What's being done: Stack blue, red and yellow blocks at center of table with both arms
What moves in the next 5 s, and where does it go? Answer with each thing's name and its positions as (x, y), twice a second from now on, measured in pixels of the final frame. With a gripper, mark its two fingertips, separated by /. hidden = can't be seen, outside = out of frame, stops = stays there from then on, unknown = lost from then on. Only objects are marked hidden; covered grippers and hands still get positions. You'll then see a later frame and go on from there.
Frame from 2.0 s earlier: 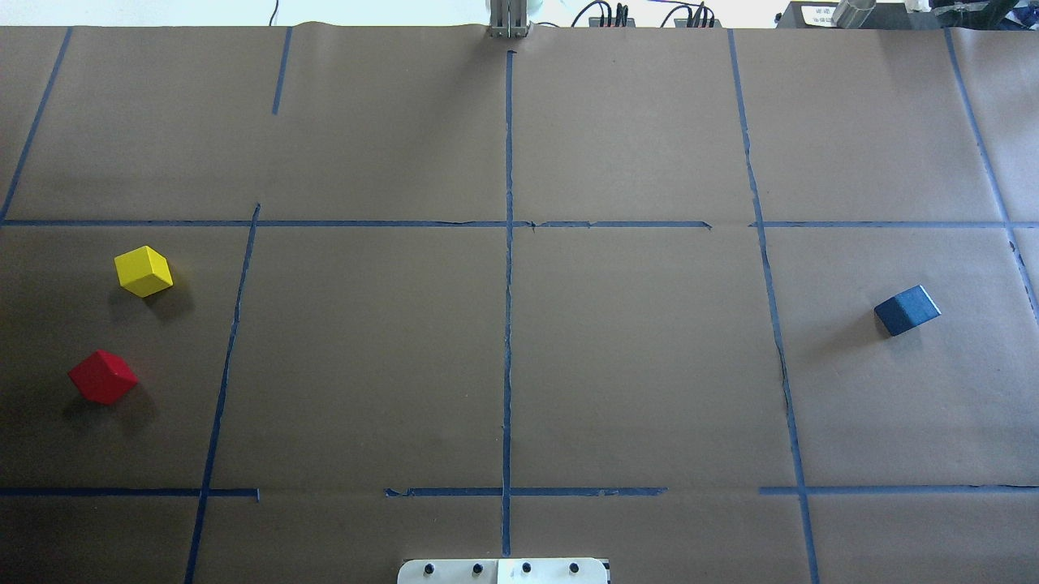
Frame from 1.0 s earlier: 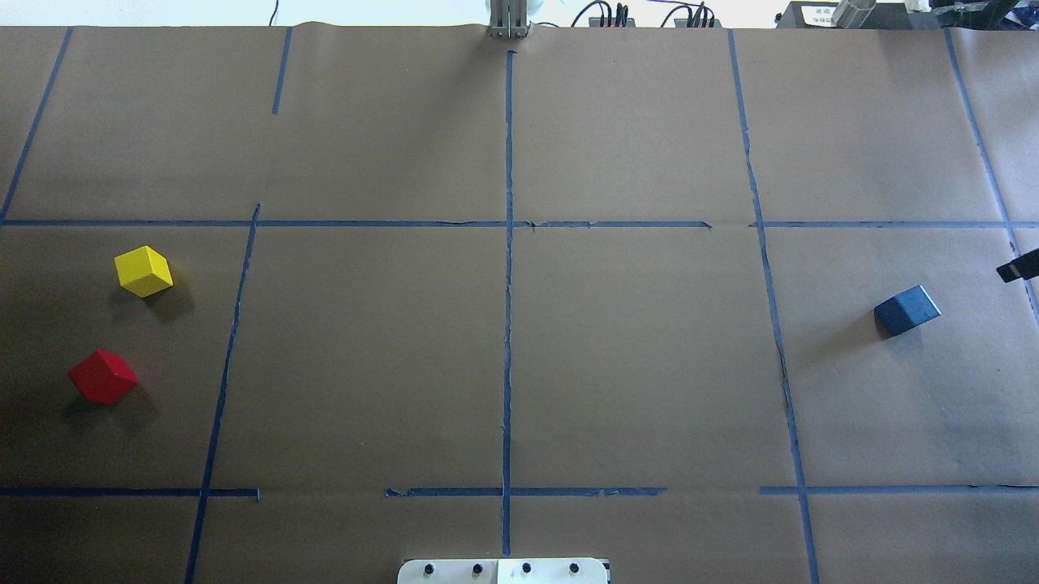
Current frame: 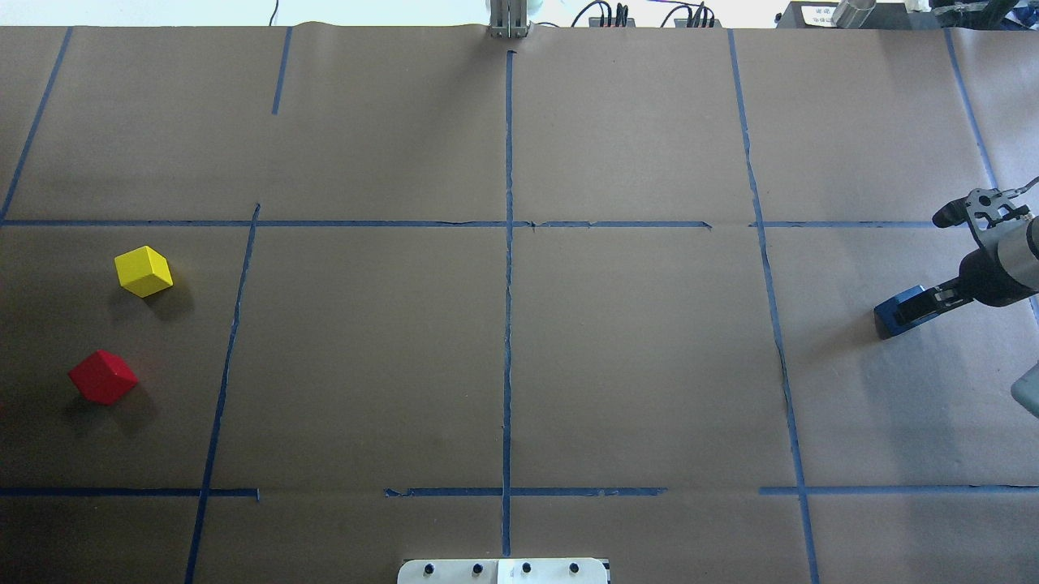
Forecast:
blue block: (906, 310) (898, 306) (890, 302) (738, 283) (564, 284) (527, 304) (503, 318) stops
robot's right gripper: (890, 328)/(939, 313) (873, 331)/(914, 317) (858, 312)/(886, 303) (718, 283)/(749, 282) (545, 276)/(579, 281) (488, 300)/(523, 305) (478, 312)/(520, 317) (474, 278)/(535, 285) (584, 198)/(647, 199) (820, 159)/(876, 146) outside

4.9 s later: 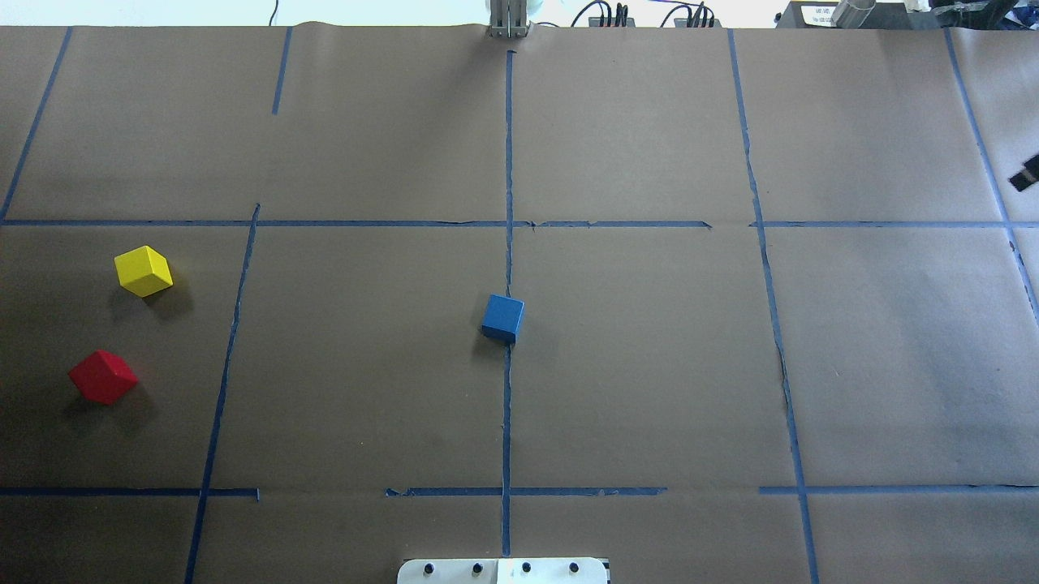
robot's left gripper: outside outside outside/(41, 240) (60, 268)/(117, 278) (81, 291)/(137, 301) (102, 336)/(151, 358) (94, 333)/(140, 363) (86, 336)/(130, 369) (83, 348)/(127, 380) (92, 362)/(130, 391) (110, 364)/(137, 381)
robot's right gripper: (1018, 203)/outside outside outside stops

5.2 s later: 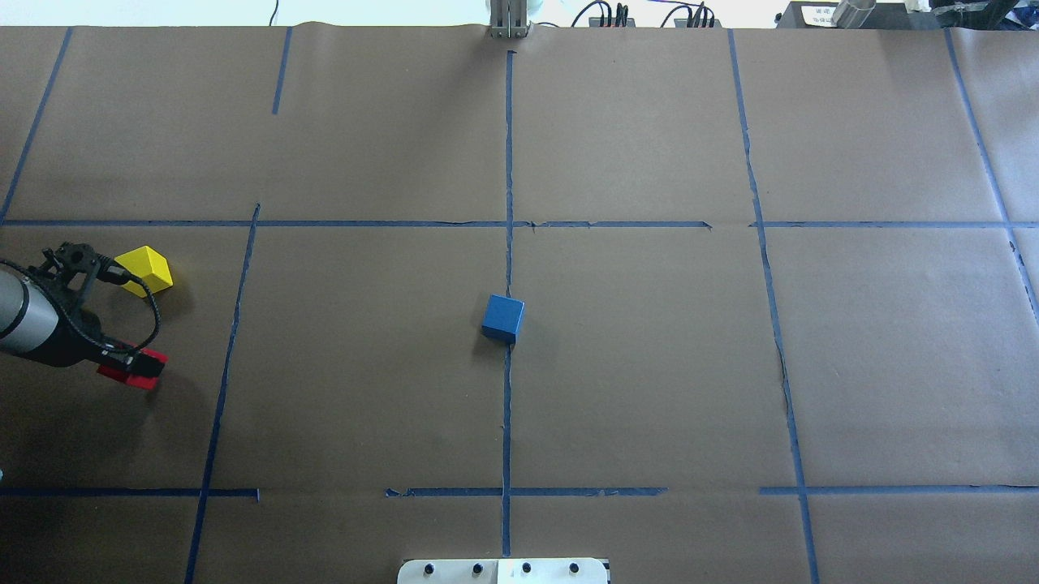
red block: (132, 365) (248, 310) (405, 305) (490, 310) (506, 315) (505, 318) (500, 307) stops
robot's left gripper: (129, 356)/(158, 369) (240, 312)/(275, 313) (393, 306)/(433, 306) (481, 304)/(520, 305) (494, 317)/(532, 321) (489, 313)/(526, 317) (483, 307)/(520, 311) (481, 298)/(517, 302) (484, 300)/(520, 304) (479, 299)/(526, 305) (464, 274)/(528, 278)

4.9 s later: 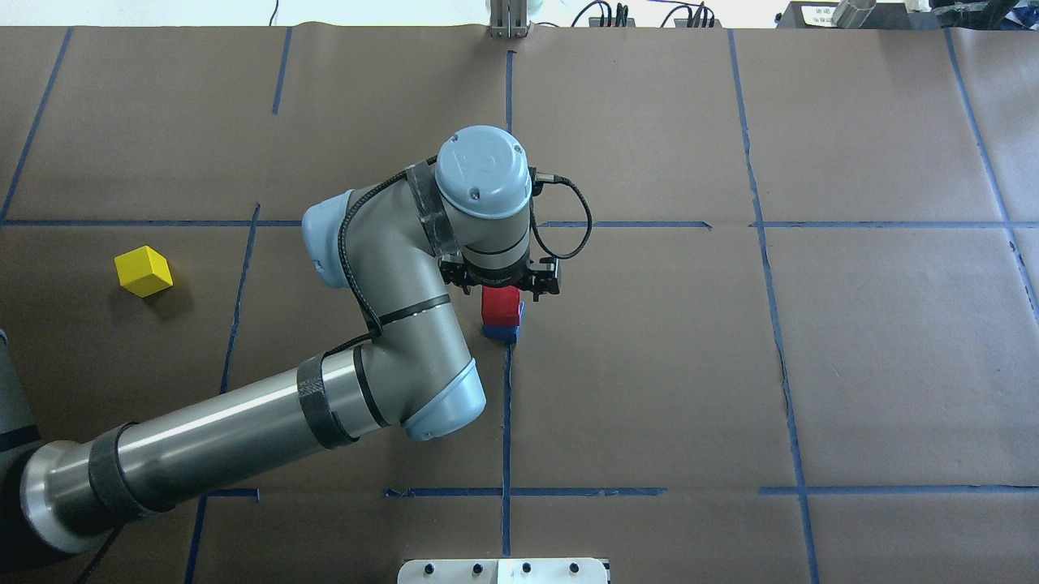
yellow block: (143, 271) (143, 271) (143, 271) (143, 271) (143, 271) (143, 271) (143, 271) (144, 272) (171, 269) (261, 253) (364, 241)
robot's left gripper: (470, 286)/(532, 292) (390, 251)/(455, 250) (202, 233)/(269, 230) (71, 264)/(140, 257) (71, 277)/(135, 261) (88, 269)/(149, 254) (95, 270)/(155, 255) (117, 276)/(168, 263) (140, 278)/(174, 270) (212, 259)/(245, 253) (352, 237)/(389, 235)

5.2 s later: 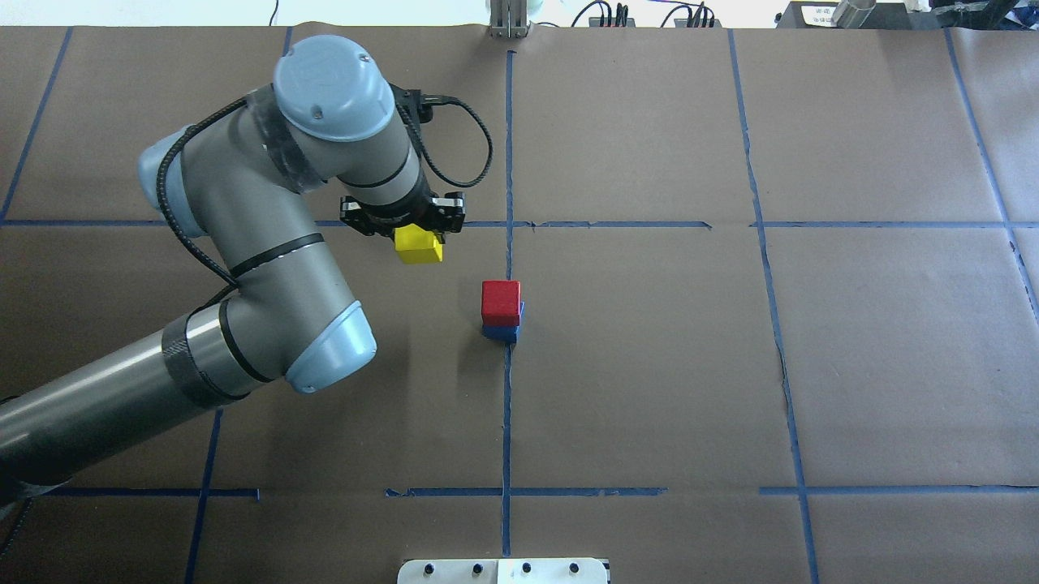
yellow block: (419, 240) (477, 280) (501, 289) stops
robot's left gripper: (399, 238)/(438, 237) (459, 274)/(498, 276) (482, 287)/(520, 290) (486, 287)/(525, 289) (484, 286)/(523, 289) (482, 285)/(520, 287) (472, 283)/(531, 287) (439, 249)/(510, 252) (261, 212)/(332, 227) outside/(58, 203) outside

